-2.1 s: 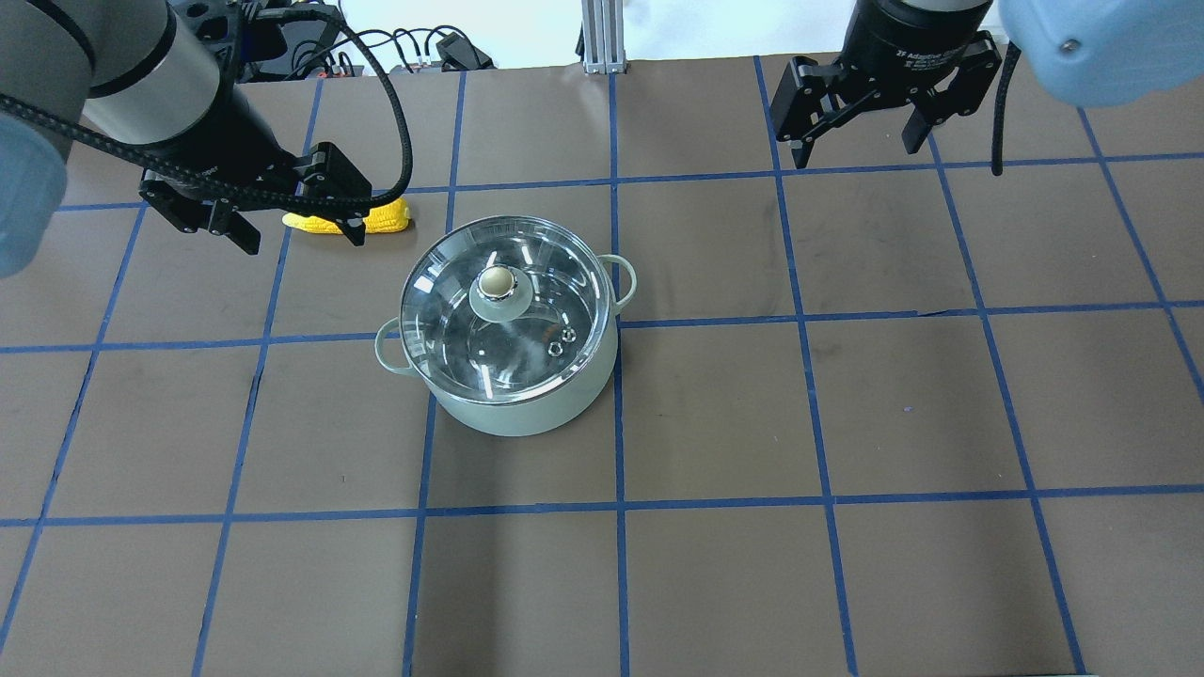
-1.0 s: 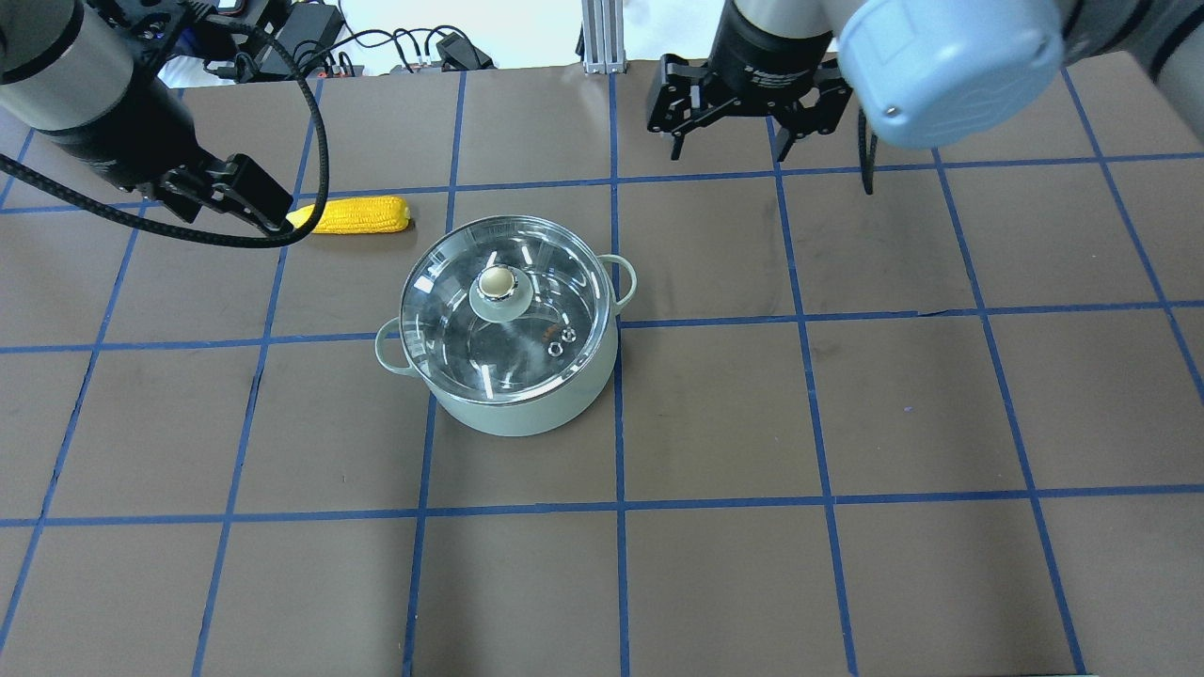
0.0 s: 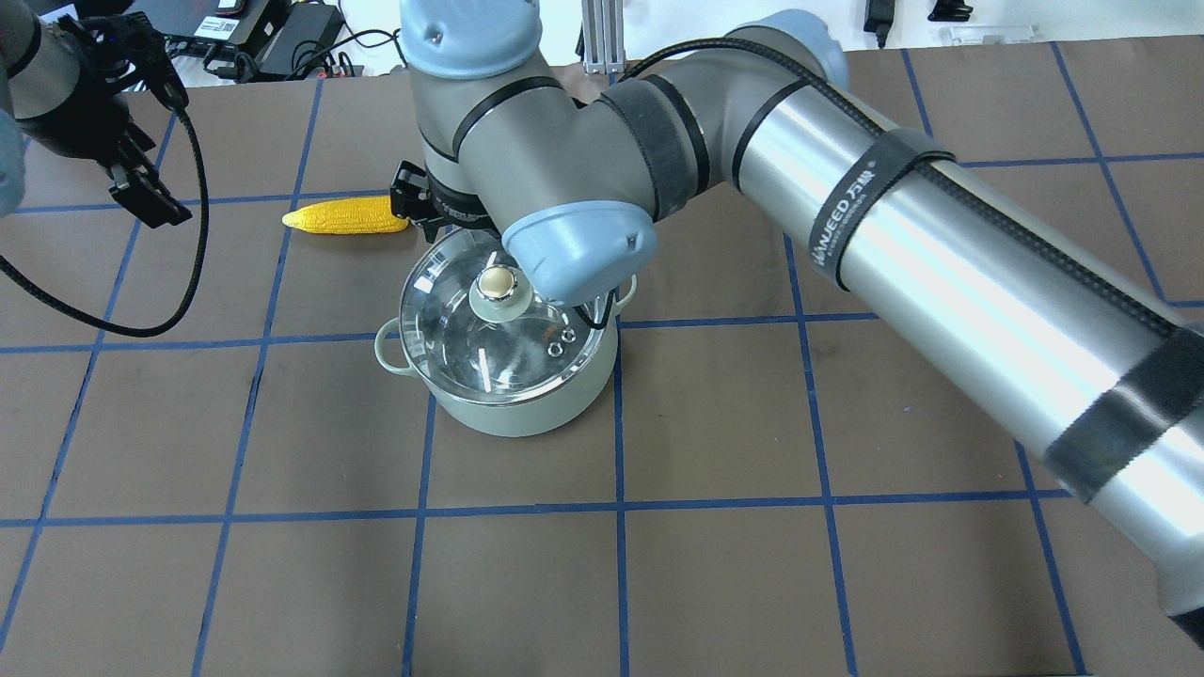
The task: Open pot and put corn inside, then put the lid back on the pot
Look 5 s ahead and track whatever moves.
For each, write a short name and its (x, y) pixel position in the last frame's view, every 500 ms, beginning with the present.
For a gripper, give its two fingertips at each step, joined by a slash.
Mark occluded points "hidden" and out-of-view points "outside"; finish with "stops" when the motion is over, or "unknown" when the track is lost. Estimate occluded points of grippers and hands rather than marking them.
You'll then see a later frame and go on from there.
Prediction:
glass pot lid: (506, 308) (506, 308) (506, 308) (506, 308) (516, 292) (587, 249) (747, 200) (829, 182) (844, 180) (859, 179) (862, 179)
yellow corn cob: (350, 216) (350, 216) (350, 216) (350, 216) (350, 216) (350, 216) (345, 215) (371, 217) (416, 222) (461, 226) (490, 260)
robot's left gripper: (162, 150)/(193, 215) (236, 163)/(252, 224) (268, 172)/(280, 229) (305, 186)/(316, 240) (323, 189)/(333, 242) (330, 198)/(340, 250) (334, 213)/(337, 238) (306, 189)/(308, 216) (330, 172)/(333, 199) (444, 199)/(446, 227) (474, 255)/(474, 281)
robot's right gripper: (435, 239)/(517, 264) (445, 259)/(522, 282) (458, 269)/(529, 286) (478, 278)/(526, 288) (478, 270)/(520, 279) (553, 209)/(599, 216) (740, 148)/(790, 151) (834, 137)/(886, 136) stops

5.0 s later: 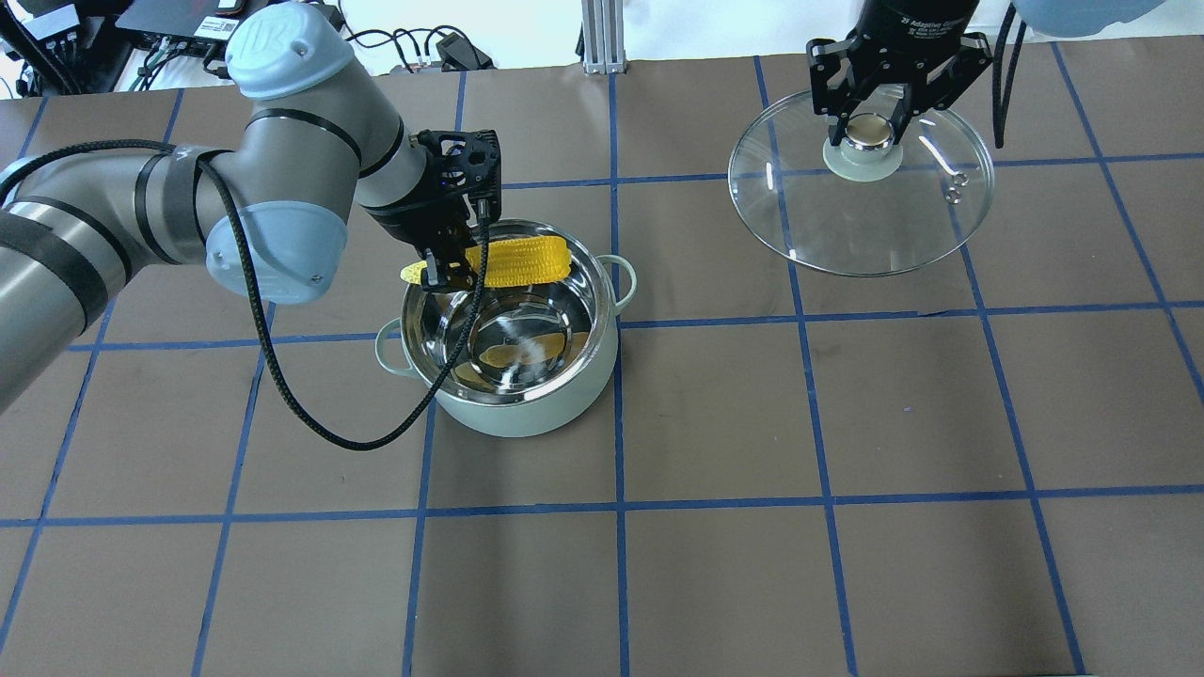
glass pot lid: (862, 179) (860, 179) (860, 179) (860, 179) (850, 177) (780, 185) (680, 205) (564, 244) (494, 282) (480, 312) (485, 311)
yellow corn cob: (491, 263) (508, 277) (510, 288) (518, 307) (521, 330) stops
robot's left gripper: (474, 257)/(475, 283) (493, 271)/(492, 296) (496, 287)/(495, 311) (498, 280)/(499, 310) (484, 260)/(491, 322) (454, 263)/(469, 328) (381, 209)/(432, 265) (309, 185)/(392, 210) (206, 195)/(299, 190) (192, 198)/(287, 186) (207, 197)/(299, 182)
robot's right gripper: (834, 139)/(886, 138) (832, 139)/(884, 138) (832, 139)/(883, 137) (832, 137)/(883, 136) (828, 137)/(879, 136) (762, 139)/(813, 141) (659, 160)/(710, 164) (544, 202)/(593, 208) (468, 240)/(515, 247) (456, 278)/(501, 286) (460, 283)/(504, 289)

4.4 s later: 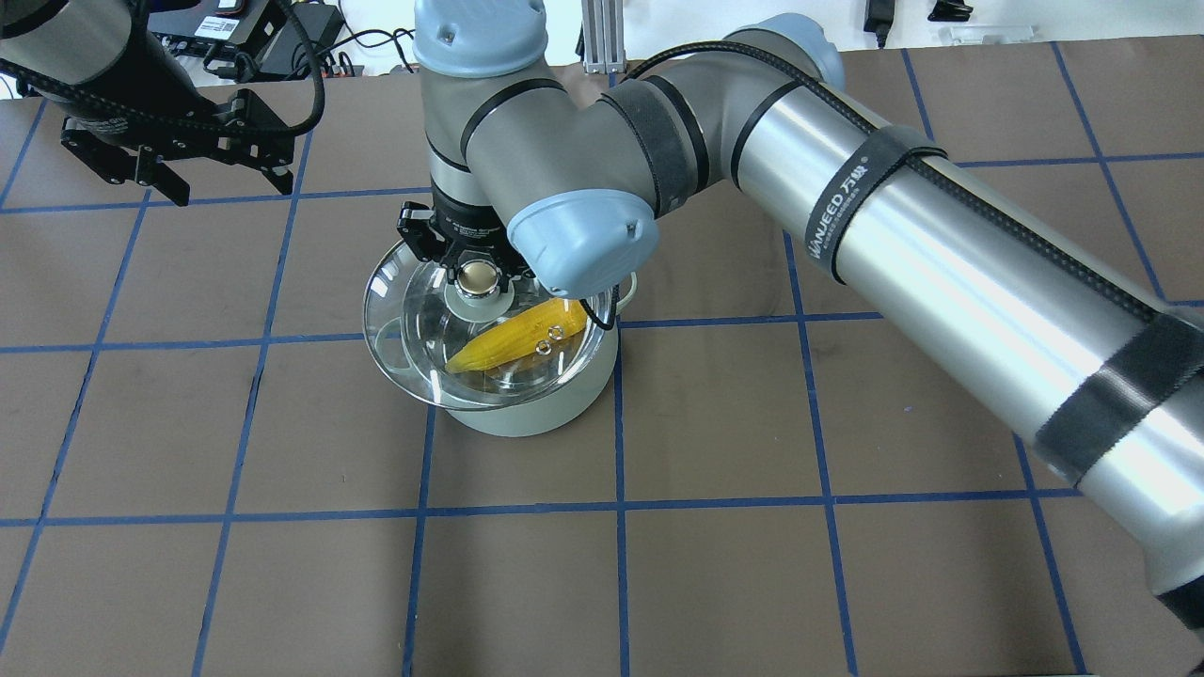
glass pot lid: (480, 312) (484, 311) (488, 310) (493, 310) (495, 310) (498, 309) stops
robot's left gripper: (192, 198)/(286, 187) (201, 198)/(295, 184) (225, 199)/(315, 182) stops
robot's right gripper: (455, 274)/(500, 281) (460, 284)/(504, 291) (464, 279)/(508, 285) (470, 278)/(514, 283) (471, 279)/(515, 284) (473, 278)/(517, 284) (476, 279)/(519, 284) (478, 278)/(521, 283) (476, 280)/(520, 285) (480, 281)/(523, 286) (469, 267)/(528, 275)

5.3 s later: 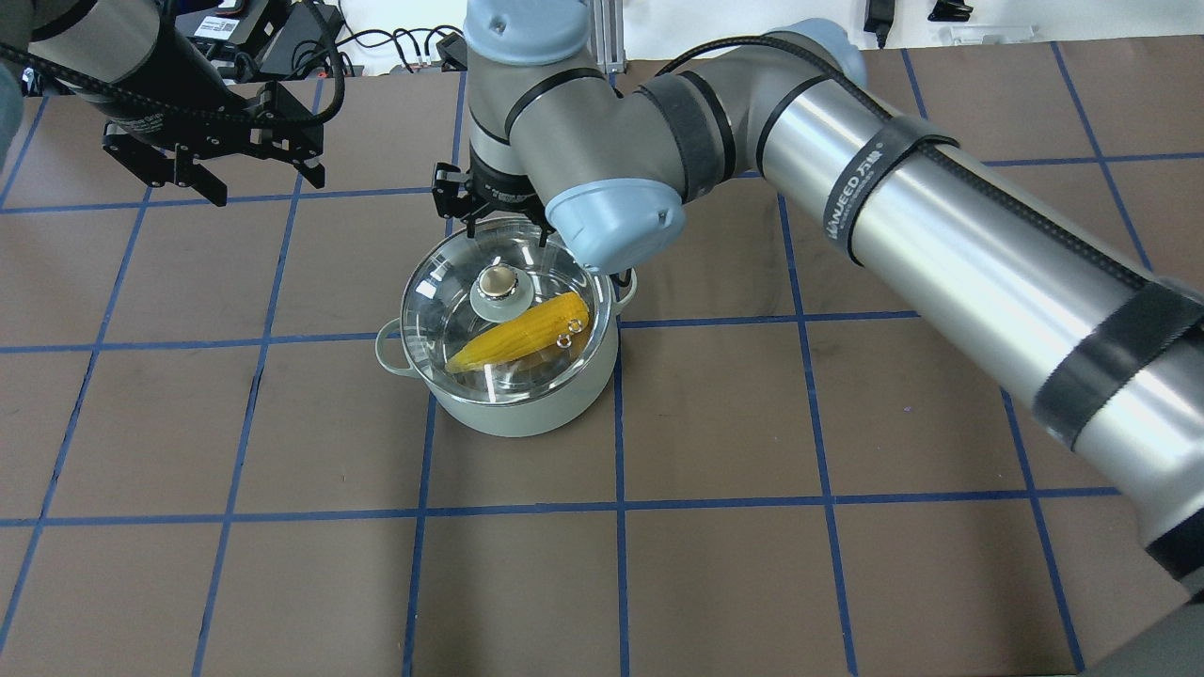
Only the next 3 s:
robot's right gripper: (471, 238)/(535, 247) (582, 148)/(669, 156) (813, 117)/(906, 111) (885, 138)/(987, 124) (830, 152)/(935, 136) (807, 151)/(911, 137) (805, 151)/(909, 137)

